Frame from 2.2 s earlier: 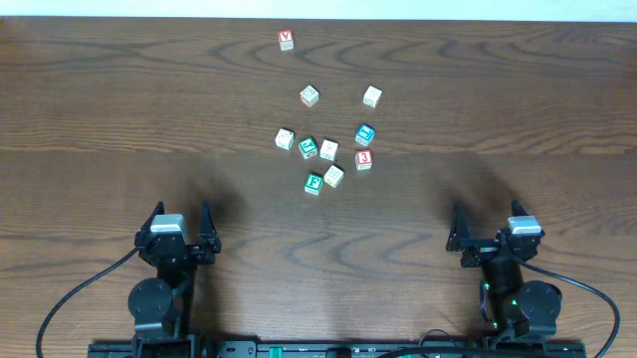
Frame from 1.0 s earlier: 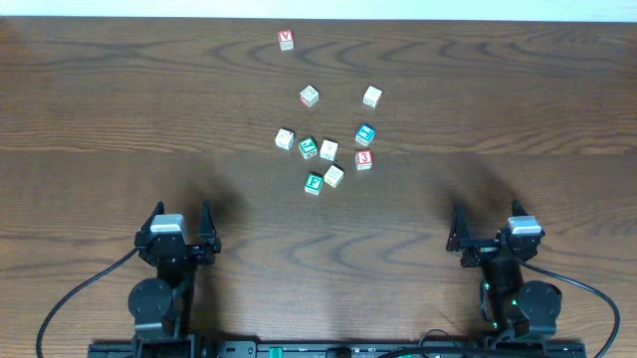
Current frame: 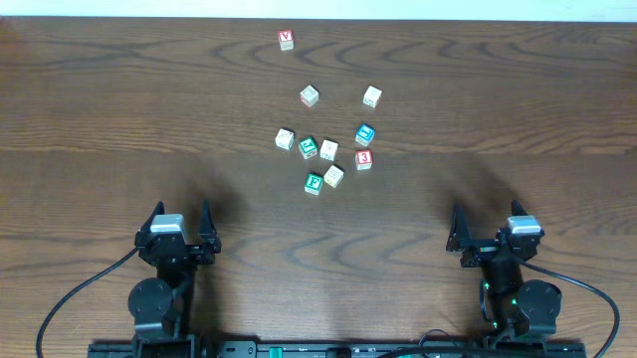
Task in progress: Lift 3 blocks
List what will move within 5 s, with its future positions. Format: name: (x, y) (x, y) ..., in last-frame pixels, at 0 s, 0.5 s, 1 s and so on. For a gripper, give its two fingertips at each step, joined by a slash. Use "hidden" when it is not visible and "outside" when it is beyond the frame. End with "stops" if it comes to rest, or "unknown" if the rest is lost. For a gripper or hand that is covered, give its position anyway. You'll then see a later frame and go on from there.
robot's right gripper: (457, 203)/(511, 200) (460, 202)/(515, 201) (452, 203)/(504, 197) (452, 203)/(505, 197) (462, 197)/(519, 190) (450, 178)/(503, 170) (402, 179)/(449, 168) (332, 170)/(374, 152) (342, 160)/(376, 152) (362, 157)/(389, 152) (370, 156)/(378, 155)

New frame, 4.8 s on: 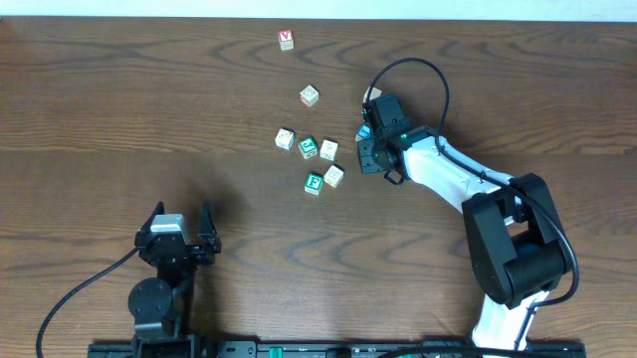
white block with yellow side: (333, 176) (333, 176) (333, 176) (333, 176) (333, 176) (333, 176) (333, 176) (338, 184) (343, 196) (346, 203) (346, 205)
robot's right gripper: (368, 154)/(380, 152) (372, 171)/(381, 171) (363, 197)/(372, 197) (352, 207)/(374, 206) (348, 194)/(381, 191) (336, 154)/(345, 153) (324, 149)/(325, 149) (330, 170)/(330, 170) (339, 183)/(339, 183) (339, 192)/(339, 192) (331, 179)/(331, 179)

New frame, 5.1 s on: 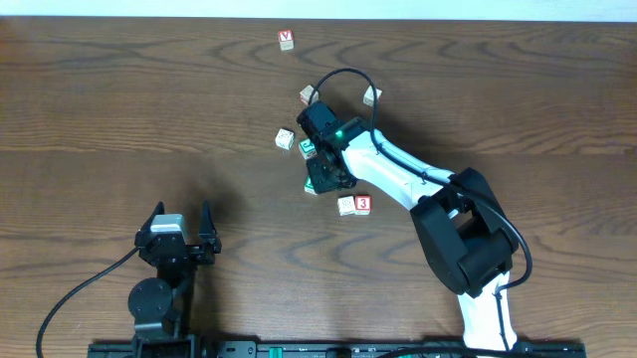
green letter F block: (314, 184) hidden (312, 183) (309, 183) (307, 182) (307, 182) hidden (308, 185) (315, 191) (324, 202) (331, 201)
robot's right gripper: (329, 181)/(329, 181) (329, 202)/(329, 202) (334, 194)/(334, 194) (320, 184)/(330, 181) (306, 161)/(335, 153) (274, 176)/(306, 166) (284, 179)/(314, 171) (300, 177)/(311, 175) (313, 189)/(322, 187) (320, 197)/(328, 196) (330, 195)/(339, 195)

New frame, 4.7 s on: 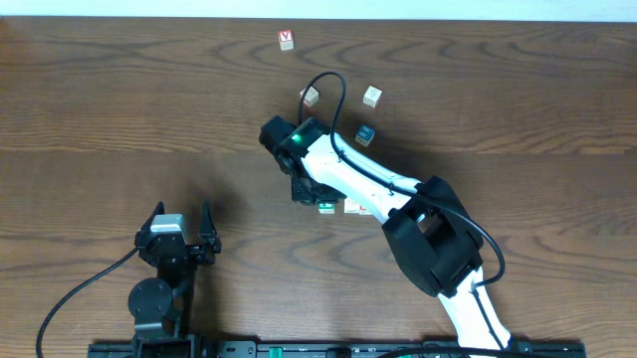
green letter F block: (326, 204) (334, 200) (334, 199) (331, 198) (327, 200) (328, 197) (322, 202) (313, 211) stops
robot's right gripper: (324, 198)/(333, 197) (327, 194)/(340, 192) (328, 193)/(339, 192) (318, 192)/(340, 189) (310, 195)/(333, 191) (301, 194)/(336, 186) (294, 203)/(327, 194) (282, 207)/(320, 195) (287, 204)/(317, 193) (298, 170)/(304, 167) (434, 124)/(434, 124)

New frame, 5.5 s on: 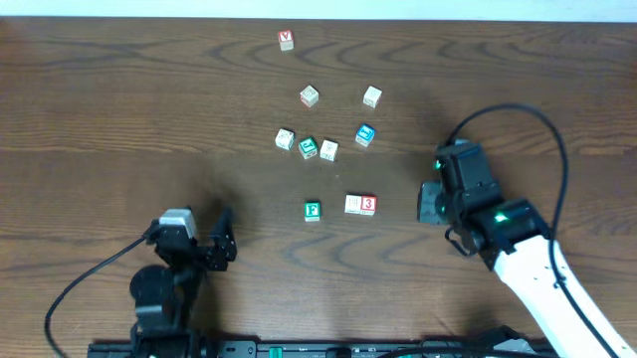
green letter F block: (313, 211) (313, 211) (313, 211) (314, 211) (319, 210) (325, 208) (329, 208) stops
robot's left gripper: (194, 212)/(228, 212) (226, 220)/(252, 209) (261, 231)/(265, 229) (273, 230)/(274, 230) (304, 215)/(306, 215) (316, 213)/(318, 213) (318, 212)/(319, 212) (318, 212)/(320, 212) (320, 208)/(322, 208) (321, 208)/(322, 208) (316, 214)/(318, 214)
robot's right gripper: (433, 195)/(433, 195) (413, 208)/(413, 208) (403, 216)/(403, 216) (397, 215)/(397, 215) (396, 214)/(396, 214) (392, 213)/(392, 213) (382, 211)/(382, 211) (379, 208)/(379, 208) (378, 208)/(378, 208) (374, 213)/(374, 213) (377, 218)/(377, 218)

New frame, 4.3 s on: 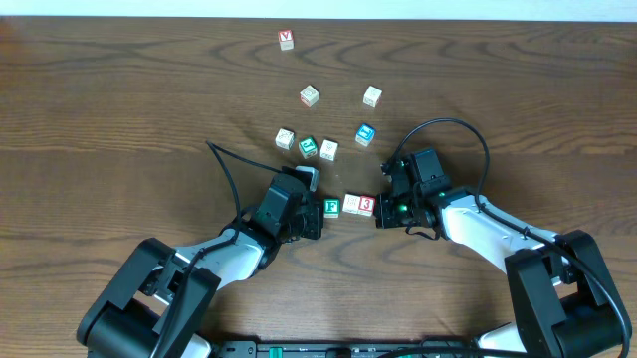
robot's left gripper: (321, 208)/(322, 208) (319, 209)/(320, 210) (317, 224)/(319, 224) (329, 235)/(330, 235) (328, 226)/(329, 226) (326, 217)/(327, 218) (332, 221)/(333, 221) (336, 225)/(338, 226) (329, 221)/(331, 221) (327, 215)/(329, 215) (328, 213)/(329, 213)

